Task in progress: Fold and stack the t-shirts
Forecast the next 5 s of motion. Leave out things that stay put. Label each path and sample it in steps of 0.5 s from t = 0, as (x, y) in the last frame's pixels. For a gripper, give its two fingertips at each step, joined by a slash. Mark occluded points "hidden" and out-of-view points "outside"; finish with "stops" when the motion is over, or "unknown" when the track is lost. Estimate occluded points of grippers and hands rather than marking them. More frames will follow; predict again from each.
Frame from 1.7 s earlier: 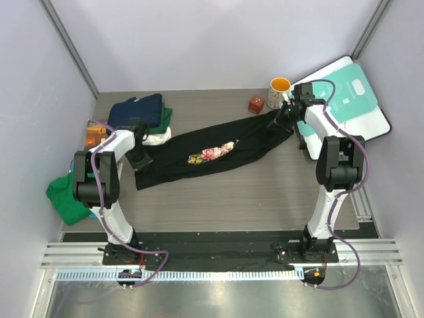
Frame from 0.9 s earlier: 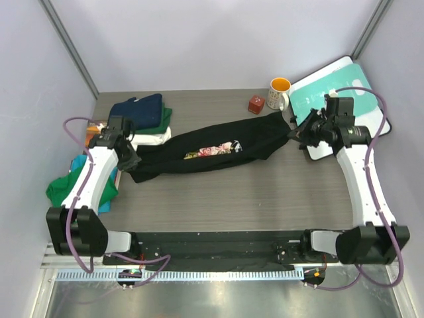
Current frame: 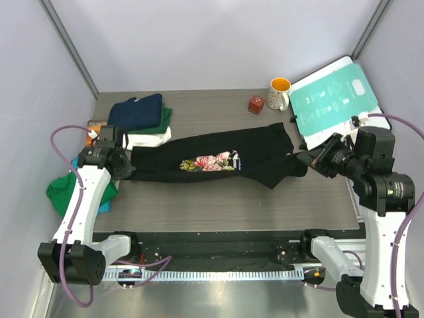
robot's left gripper: (126, 175)/(126, 175) (138, 166)/(138, 166) (137, 160)/(137, 160) (132, 157)/(142, 154) (132, 151)/(143, 147) (154, 159)/(166, 157) (162, 166)/(173, 165) (166, 167)/(177, 166) (165, 168)/(176, 167) (164, 171)/(175, 170) (164, 172)/(175, 171)
robot's right gripper: (300, 155)/(300, 155) (286, 130)/(286, 130) (282, 120)/(282, 120) (279, 120)/(279, 120) (270, 128)/(270, 128) (271, 117)/(278, 120) (264, 147)/(269, 149) (256, 152)/(264, 154) (254, 151)/(257, 152) stops

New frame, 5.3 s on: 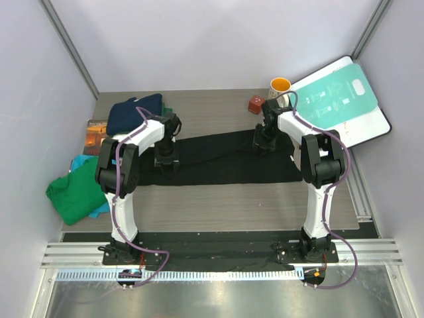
robot's right gripper: (253, 154)/(260, 156) (256, 155)/(256, 155) (253, 141)/(258, 142) (254, 142)/(259, 144) (256, 148)/(262, 150) (255, 150)/(261, 151) (255, 149)/(261, 150) (254, 142)/(260, 143) (254, 145)/(260, 146) (254, 139)/(259, 140) (254, 136)/(260, 137)

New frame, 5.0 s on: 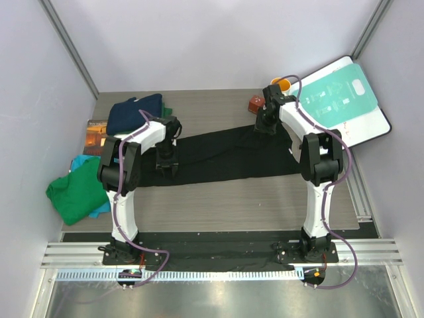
robot's right gripper: (254, 136)/(260, 137) (254, 139)/(260, 141) (255, 142)/(261, 144) (256, 146)/(262, 147) (257, 146)/(258, 146) (256, 143)/(256, 143) (256, 138)/(256, 138) (255, 141)/(255, 141) (255, 135)/(255, 135) (254, 133)/(254, 133) (252, 127)/(254, 129)

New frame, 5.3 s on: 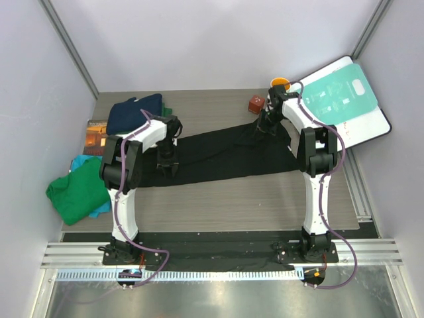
robot's right gripper: (253, 138)/(256, 140) (253, 141)/(257, 143) (255, 142)/(259, 143) (255, 142)/(258, 143) (254, 143)/(257, 144) (255, 144)/(259, 145) (257, 145)/(257, 145) (255, 135)/(255, 135) (249, 123)/(249, 123) (233, 125)/(238, 128) (248, 143)/(253, 144)

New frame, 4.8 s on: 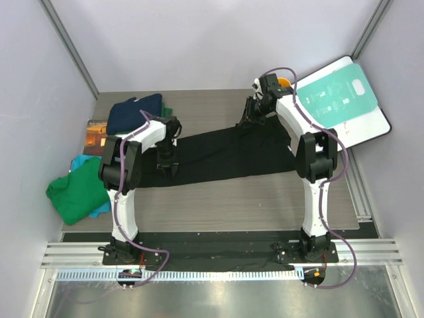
black t-shirt: (220, 154) (220, 155) (208, 157) (192, 157) (191, 156) (199, 153) (202, 152) (202, 152) (201, 154) (204, 157) (208, 159)
robot's left gripper: (167, 177)/(174, 176) (166, 178)/(171, 177) (166, 191)/(166, 191) (166, 203)/(167, 203) (189, 196)/(190, 196) (205, 183)/(209, 184) (187, 164)/(194, 165) (174, 184)/(179, 184) (170, 191)/(172, 192) (169, 202)/(169, 202) (191, 206)/(191, 206)
robot's right gripper: (239, 127)/(243, 128) (257, 158)/(259, 159) (241, 163)/(241, 163) (214, 140)/(215, 140) (218, 117)/(223, 120) (226, 111)/(229, 115) (213, 99)/(215, 104) (215, 135)/(221, 137) (214, 184)/(220, 185) (220, 182)/(220, 182) (239, 168)/(240, 168)

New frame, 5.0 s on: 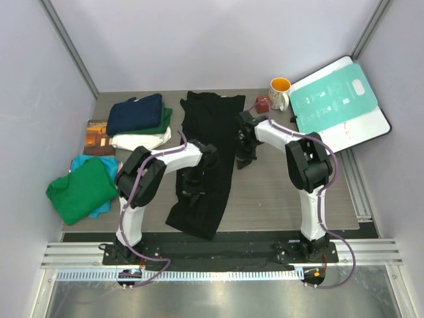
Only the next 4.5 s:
black t-shirt: (207, 160) (211, 157) (214, 155) (215, 156) (215, 160) (215, 160) stops
robot's left gripper: (191, 206)/(191, 206) (208, 185)/(211, 185) (195, 192)/(195, 192) (197, 196)/(197, 196) (193, 210)/(193, 210) (193, 219)/(193, 219) (201, 192)/(201, 192) (207, 197)/(207, 197) (203, 207)/(203, 207) (179, 193)/(196, 194)
robot's right gripper: (240, 168)/(241, 168) (248, 158)/(252, 158) (247, 162)/(252, 163) (253, 171)/(257, 172) (253, 171)/(257, 172) (252, 171)/(256, 171) (253, 171)/(257, 172) (260, 170)/(262, 171) (259, 171)/(262, 171) (253, 184)/(261, 187)

